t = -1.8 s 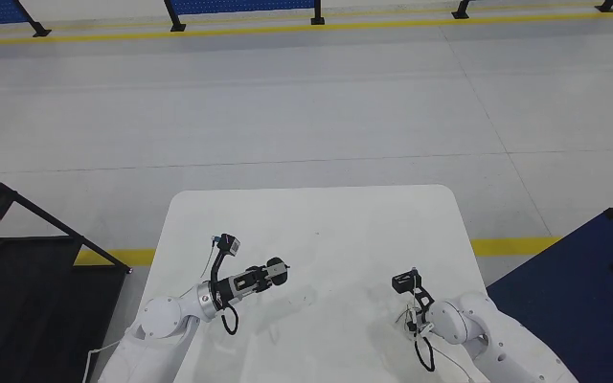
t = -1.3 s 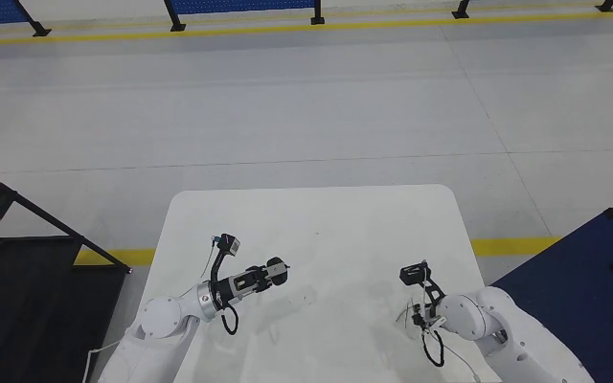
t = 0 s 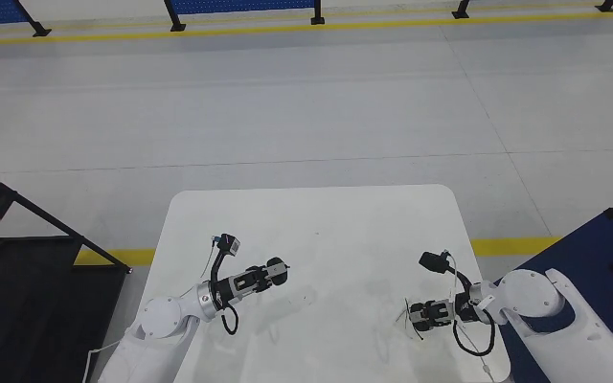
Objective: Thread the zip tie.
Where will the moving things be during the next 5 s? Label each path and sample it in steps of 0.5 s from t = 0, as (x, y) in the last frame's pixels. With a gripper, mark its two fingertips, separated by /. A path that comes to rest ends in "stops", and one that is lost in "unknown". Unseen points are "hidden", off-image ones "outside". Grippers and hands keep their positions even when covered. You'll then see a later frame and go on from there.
black zip tie: (411, 321) (407, 324) (400, 323) (400, 317) (397, 307) (378, 289) (371, 283) (364, 270) (357, 256) stops
short black zip tie: (285, 268) (285, 268) (285, 268) (285, 268) (297, 277) (321, 278) (323, 270) (325, 263) (328, 257) stops
left gripper: (286, 267)/(285, 270) (286, 267)/(285, 270) (286, 267)/(285, 270) (286, 267)/(285, 270) (297, 276)/(297, 279) (321, 278)/(320, 280) (323, 270)/(322, 272) (325, 263)/(324, 265) (328, 257)/(326, 258) stops
right gripper: (410, 317)/(411, 319) (404, 320)/(406, 322) (397, 317)/(399, 320) (396, 310)/(397, 314) (391, 301)/(393, 304) (372, 284)/(374, 287) (365, 280)/(367, 282) (357, 266)/(358, 269) (349, 252)/(349, 255) stops

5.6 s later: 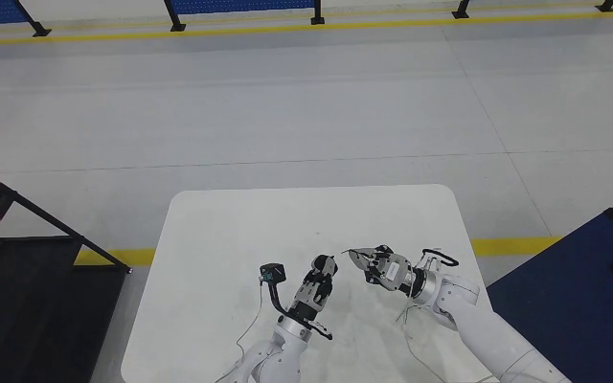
black zip tie: (358, 253) (356, 249) (353, 244) (353, 244) (353, 244) (351, 248) (351, 248) (351, 247) (349, 249) (346, 251) (344, 251)

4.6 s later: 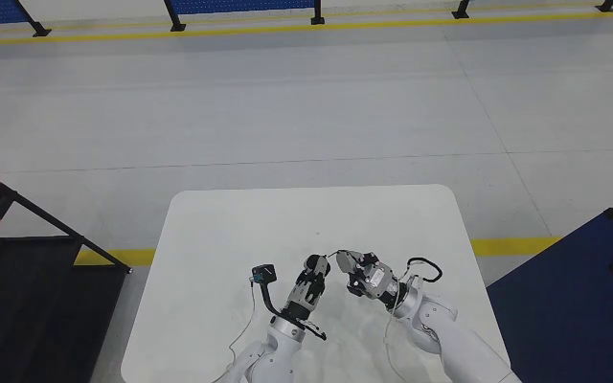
right gripper: (340, 250)/(337, 253) (339, 249)/(336, 252) (339, 248)/(336, 251) (338, 247)/(335, 250) (337, 248)/(334, 250) (337, 249)/(334, 252) (336, 251)/(333, 253) (336, 252)/(333, 254) (338, 251)/(335, 254) (341, 246)/(333, 259) (344, 241)/(329, 266)

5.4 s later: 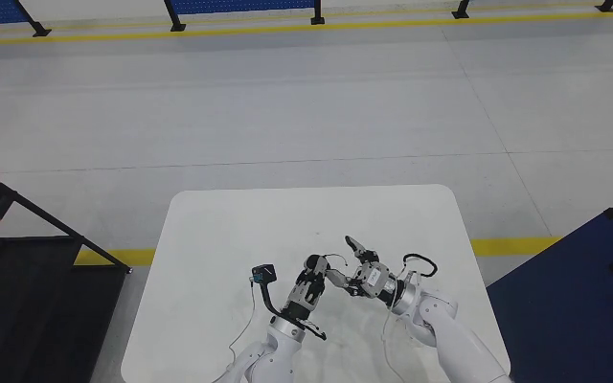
black zip tie: (336, 256) (336, 256) (335, 256) (330, 255) (326, 254) (320, 255) (312, 259) (305, 262) (305, 264) (314, 270) (319, 276)
short black zip tie: (325, 257) (325, 257) (324, 257) (323, 257) (322, 257) (320, 258) (316, 263) (312, 267) (315, 269) (324, 275) (329, 281)
left gripper: (325, 258)/(322, 258) (325, 258)/(322, 258) (324, 258)/(322, 258) (323, 258)/(322, 258) (321, 258)/(322, 259) (318, 259)/(320, 261) (314, 264)/(317, 266) (309, 268)/(313, 270) (312, 269)/(315, 272) (321, 276)/(324, 278) (326, 281)/(330, 284)
right gripper: (347, 237)/(327, 271) (367, 240)/(339, 285) (386, 245)/(352, 298) (395, 256)/(361, 303) (404, 266)/(371, 309) (406, 275)/(372, 313) (395, 281)/(362, 316) (384, 288)/(352, 319) (387, 273)/(350, 311) (382, 268)/(348, 307) (375, 268)/(346, 303)

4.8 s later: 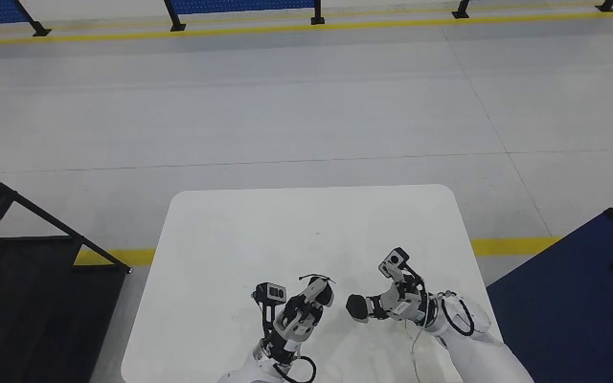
black zip tie: (318, 275) (321, 277) (325, 280) (328, 282) (326, 280) (327, 282) (336, 282) (340, 289) (341, 294) (341, 299) (335, 294)
short black zip tie: (328, 280) (331, 282) (334, 284) (336, 286) (337, 286) (338, 286) (337, 285) (337, 285) (337, 285) (336, 284) (328, 280)
left gripper: (325, 280)/(329, 282) (328, 282)/(332, 285) (332, 285)/(335, 288) (334, 287)/(338, 290) (335, 286)/(339, 289) (336, 286)/(339, 289) (335, 285)/(338, 288) (334, 285)/(338, 288) (334, 285)/(338, 288) (333, 284)/(337, 287) (325, 280)/(329, 282)
right gripper: (380, 266)/(348, 305) (368, 270)/(344, 299) (356, 274)/(340, 293) (348, 278)/(338, 289) (343, 284)/(342, 287) (345, 285)/(344, 288) (345, 289)/(344, 292) (344, 295)/(343, 298) (345, 299)/(344, 301) stops

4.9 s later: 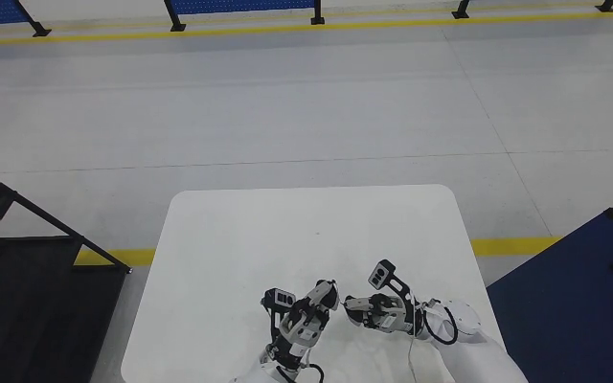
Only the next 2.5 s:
black zip tie: (340, 298) (317, 285) (311, 285) stops
short black zip tie: (333, 282) (310, 271) (303, 272) stops
left gripper: (330, 282)/(334, 285) (307, 272)/(311, 274) (300, 273)/(304, 274) stops
right gripper: (346, 303)/(345, 305) (363, 289)/(355, 298) (394, 267)/(361, 299) (417, 261)/(374, 291) stops

